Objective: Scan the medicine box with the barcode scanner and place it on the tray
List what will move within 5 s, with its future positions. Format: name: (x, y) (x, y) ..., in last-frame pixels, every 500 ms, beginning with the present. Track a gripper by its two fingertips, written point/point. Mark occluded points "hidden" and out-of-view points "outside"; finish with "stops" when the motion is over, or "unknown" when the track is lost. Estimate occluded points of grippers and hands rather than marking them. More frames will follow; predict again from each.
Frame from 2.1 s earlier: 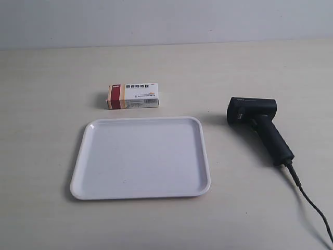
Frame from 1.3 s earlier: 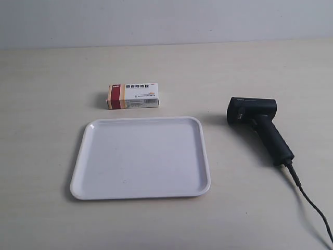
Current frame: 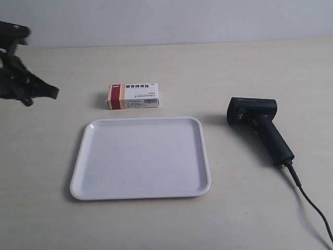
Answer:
white and red medicine box: (133, 96) (133, 96) (136, 95) (140, 98) (150, 113) (147, 116) (140, 120) (127, 119) (129, 124) (133, 129) (136, 127)
black corded barcode scanner: (261, 127) (261, 127) (261, 127) (261, 127) (261, 127) (263, 124) (265, 117) (265, 114) (268, 126) (271, 128) (273, 131)
robot's left gripper: (38, 92)/(39, 92) (117, 62)/(126, 71) (127, 80)/(142, 105) (135, 88)/(142, 103) (160, 95)/(158, 127) (149, 99)/(149, 129) (136, 105)/(135, 133) (130, 107)/(128, 134) (132, 118)/(129, 144) (135, 121)/(132, 146) (140, 115)/(135, 140)
robot's right gripper: outside outside outside outside (291, 103)/(309, 104) (239, 120)/(277, 115) (263, 95)/(293, 84) (248, 119)/(276, 103) (248, 123)/(276, 107) (253, 128)/(281, 113) (258, 133)/(288, 119)

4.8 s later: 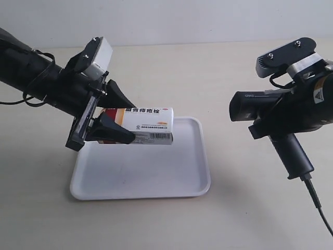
white and red medicine box: (136, 126) (135, 127) (135, 128) (135, 130) (130, 128) stops
black corded barcode scanner: (273, 128) (273, 135) (273, 141) (273, 147) (273, 147) (277, 143) (285, 135) (270, 147) (259, 161) (256, 156) (285, 128)
robot's left gripper: (139, 115)/(135, 141) (140, 115)/(135, 141) (139, 112)/(135, 138) (139, 119)/(135, 143) (135, 117)/(128, 141) stops
robot's right gripper: (255, 126)/(285, 112) (261, 132)/(293, 119) (255, 150)/(283, 135) (257, 146)/(286, 130) (257, 146)/(285, 130) (261, 142)/(289, 125) (268, 134)/(298, 117) (255, 145)/(282, 129) (240, 160)/(265, 148) (239, 161)/(262, 150) (266, 133)/(294, 119)

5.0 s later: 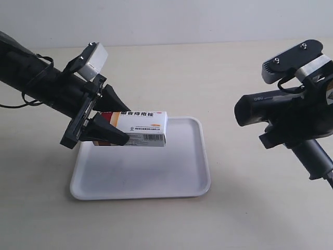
white and red medicine box: (130, 129) (129, 131) (130, 128) (129, 126) (129, 125) (135, 128) (126, 124) (144, 147) (148, 148) stops
black corded barcode scanner: (285, 128) (286, 139) (288, 132) (290, 134) (304, 123) (296, 134) (302, 124) (267, 143) (255, 148) (256, 146) (257, 144)
robot's left gripper: (135, 119)/(129, 142) (134, 121)/(128, 144) (134, 118)/(128, 141) (134, 117)/(127, 140) (131, 116)/(127, 139) (140, 116)/(135, 139) (133, 115)/(126, 137) (154, 143)/(149, 166) (150, 139)/(150, 160) (138, 112)/(146, 143) (137, 66)/(138, 68)
robot's right gripper: (266, 133)/(294, 119) (268, 144)/(295, 129) (269, 137)/(297, 123) (271, 142)/(298, 128) (286, 120)/(317, 106) (279, 140)/(307, 127) (280, 135)/(310, 122) (245, 151)/(265, 143) (239, 155)/(258, 148) (230, 131)/(276, 120) outside

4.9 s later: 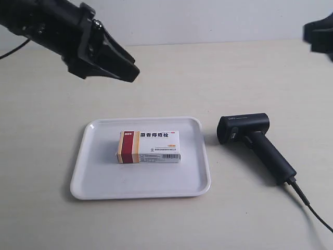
robot's left gripper: (135, 65)/(140, 77) (76, 86)/(78, 88) outside outside outside outside stops
robot's right gripper: (308, 30)/outside outside outside outside outside outside outside outside (324, 121)/(324, 121) (326, 121)/(326, 121) outside

